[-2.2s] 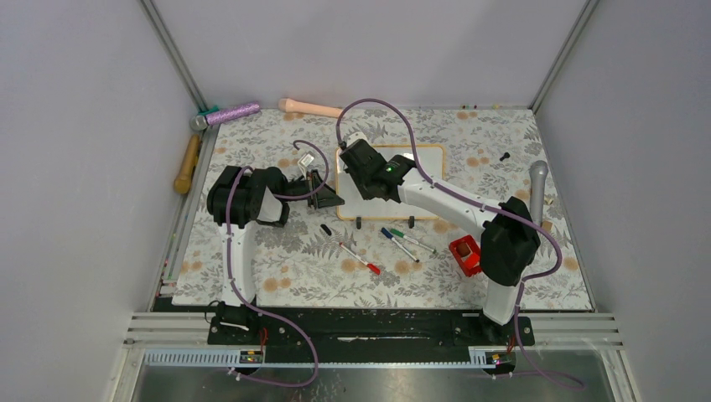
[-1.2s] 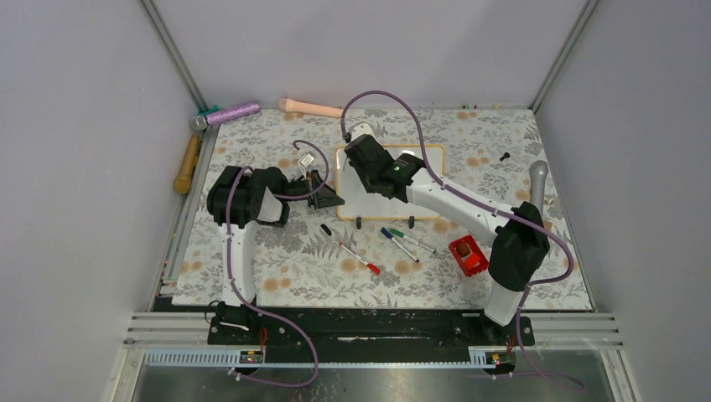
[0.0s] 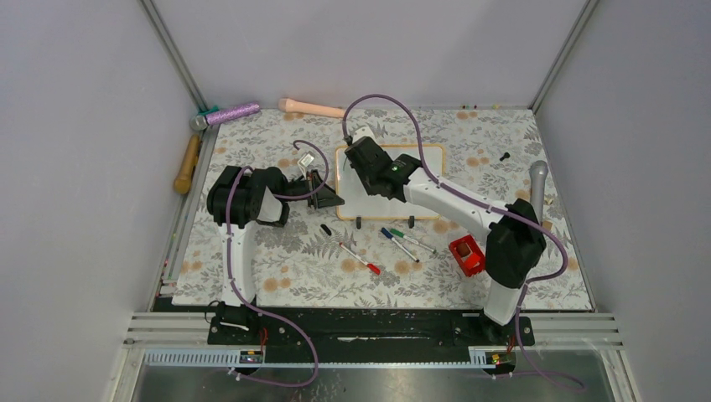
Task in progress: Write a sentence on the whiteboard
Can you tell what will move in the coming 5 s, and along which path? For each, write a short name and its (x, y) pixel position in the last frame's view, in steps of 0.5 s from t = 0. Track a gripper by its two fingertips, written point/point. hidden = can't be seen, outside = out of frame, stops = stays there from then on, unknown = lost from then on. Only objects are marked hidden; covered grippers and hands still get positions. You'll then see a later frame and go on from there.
black whiteboard marker: (352, 165) (354, 168) (354, 168) (355, 167) (356, 167) (357, 167) (359, 171) (367, 164) stops

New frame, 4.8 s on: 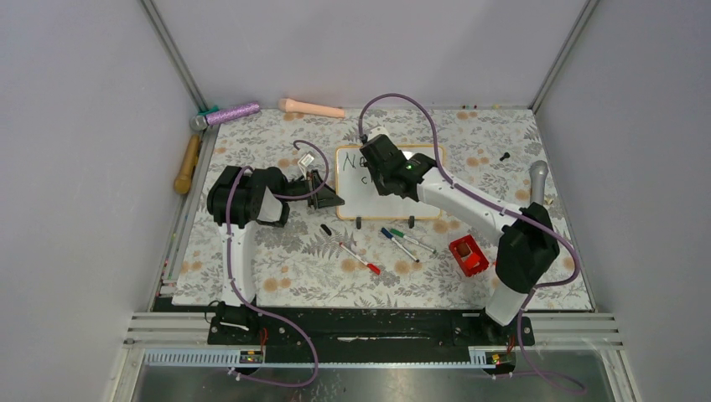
black whiteboard marker: (366, 164) (364, 163) (363, 163) (363, 165) (363, 164) (362, 162) (367, 163) (375, 167) stops

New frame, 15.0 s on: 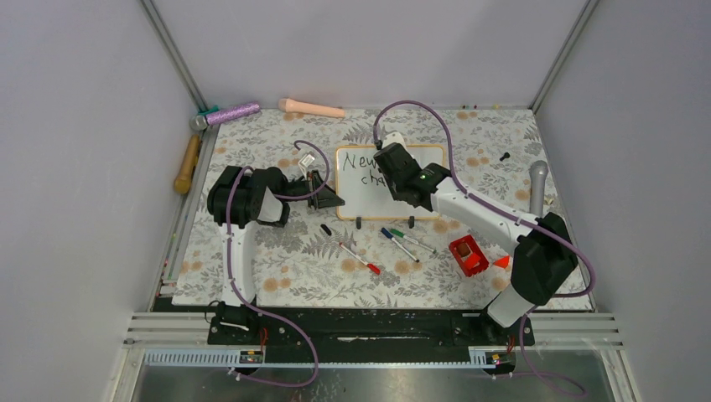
black whiteboard marker: (381, 169) (380, 168) (392, 165) (391, 166) (392, 167) (392, 163) (392, 161) (390, 162) (390, 165) (393, 168) (396, 166)
robot's right gripper: (401, 186)/(404, 185) (399, 185)/(402, 183) (408, 180)/(411, 179) (407, 183)/(410, 182) (412, 182)/(415, 181) (414, 179)/(417, 178) (411, 177)/(414, 176) (407, 179)/(410, 178) (409, 184)/(412, 183) (413, 187)/(416, 186) (416, 185)/(419, 184)

